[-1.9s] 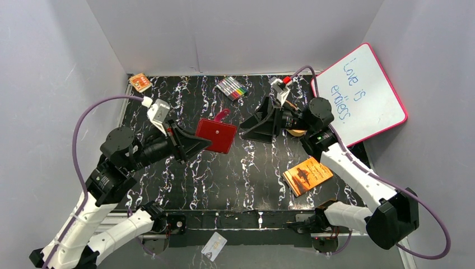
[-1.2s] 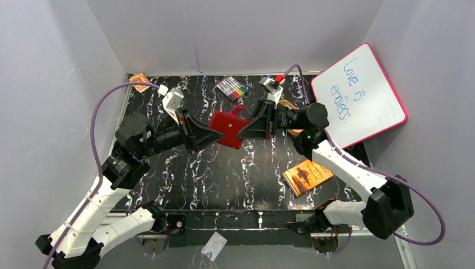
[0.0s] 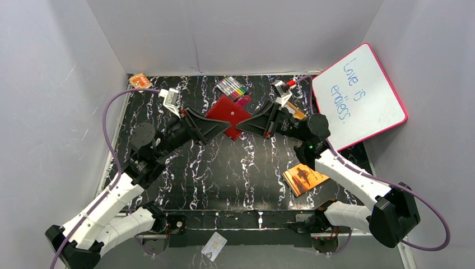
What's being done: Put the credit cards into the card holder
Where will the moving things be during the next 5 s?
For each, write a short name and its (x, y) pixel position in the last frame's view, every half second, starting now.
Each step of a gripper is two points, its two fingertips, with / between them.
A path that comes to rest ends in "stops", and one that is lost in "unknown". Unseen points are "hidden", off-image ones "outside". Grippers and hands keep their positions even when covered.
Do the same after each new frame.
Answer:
red card holder: (228, 117) (226, 121) (221, 130) (217, 141) (216, 145) (216, 146) (216, 146) (217, 145) (219, 143) (223, 137) (224, 135)
robot's left gripper: (228, 120)/(230, 122) (230, 122)/(231, 123) (218, 132)/(219, 133) (217, 145)/(219, 147) (217, 148)/(218, 150) (217, 148)/(218, 150) (217, 148)/(218, 150) (218, 148)/(219, 150) (221, 141)/(222, 143) (223, 139)/(225, 139) (225, 139)/(227, 139)
robot's right gripper: (235, 124)/(235, 124) (237, 129)/(236, 127) (251, 124)/(259, 116) (246, 126)/(254, 119) (240, 128)/(243, 121) (239, 131)/(240, 126) (239, 131)/(239, 129) (238, 130)/(238, 130) (242, 127)/(242, 127) (238, 131)/(238, 131) (232, 133)/(232, 133)

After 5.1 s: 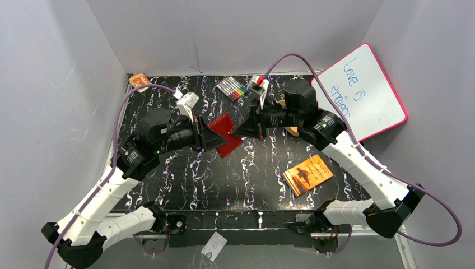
red card holder: (224, 135) (224, 135) (224, 135) (223, 135) (223, 136) (222, 136) (222, 136) (220, 134) (216, 130) (213, 125) (213, 125)
robot's left gripper: (225, 139)/(227, 139) (224, 139)/(226, 139) (224, 139)/(226, 139) (224, 139)/(226, 140) (224, 140)/(226, 140) (223, 140)/(225, 140) (223, 141)/(225, 141) (219, 136)/(221, 137) (214, 126)/(217, 126) stops
robot's right gripper: (232, 133)/(232, 133) (230, 132)/(230, 132) (230, 132)/(230, 132) (229, 133)/(229, 133) (228, 134)/(228, 134) (226, 135)/(226, 135) (224, 139)/(224, 139) (230, 144)/(233, 138) (227, 123)/(237, 115) (224, 115)/(231, 112) (224, 114)/(227, 113)

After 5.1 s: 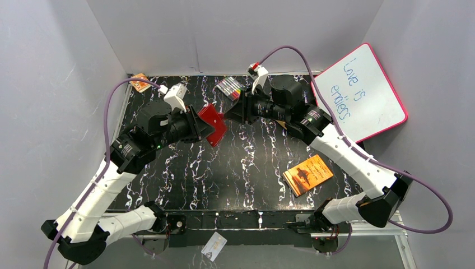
robot's right gripper: (224, 115)/(227, 113) (224, 115)/(225, 114) (224, 116)/(224, 116) (221, 120)/(221, 120) (219, 122)/(219, 122) (219, 123)/(219, 123) (219, 125)/(219, 125) (218, 124)/(218, 124) (216, 124)/(216, 124) stops

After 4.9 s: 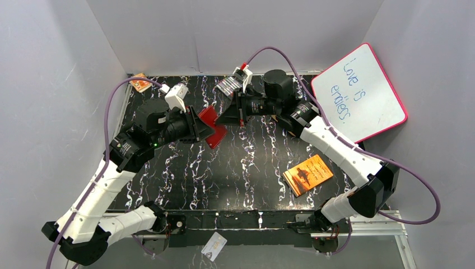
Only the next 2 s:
red card holder: (212, 126) (213, 126) (220, 144) (226, 163) (228, 168)
robot's left gripper: (213, 131)/(216, 131) (214, 130)/(217, 130) (213, 139)/(215, 139) (222, 159)/(225, 159) (227, 169)/(230, 168)
robot's right gripper: (215, 123)/(215, 123) (212, 124)/(212, 124) (221, 126)/(228, 120) (244, 134)/(258, 127) (251, 146)/(265, 140)

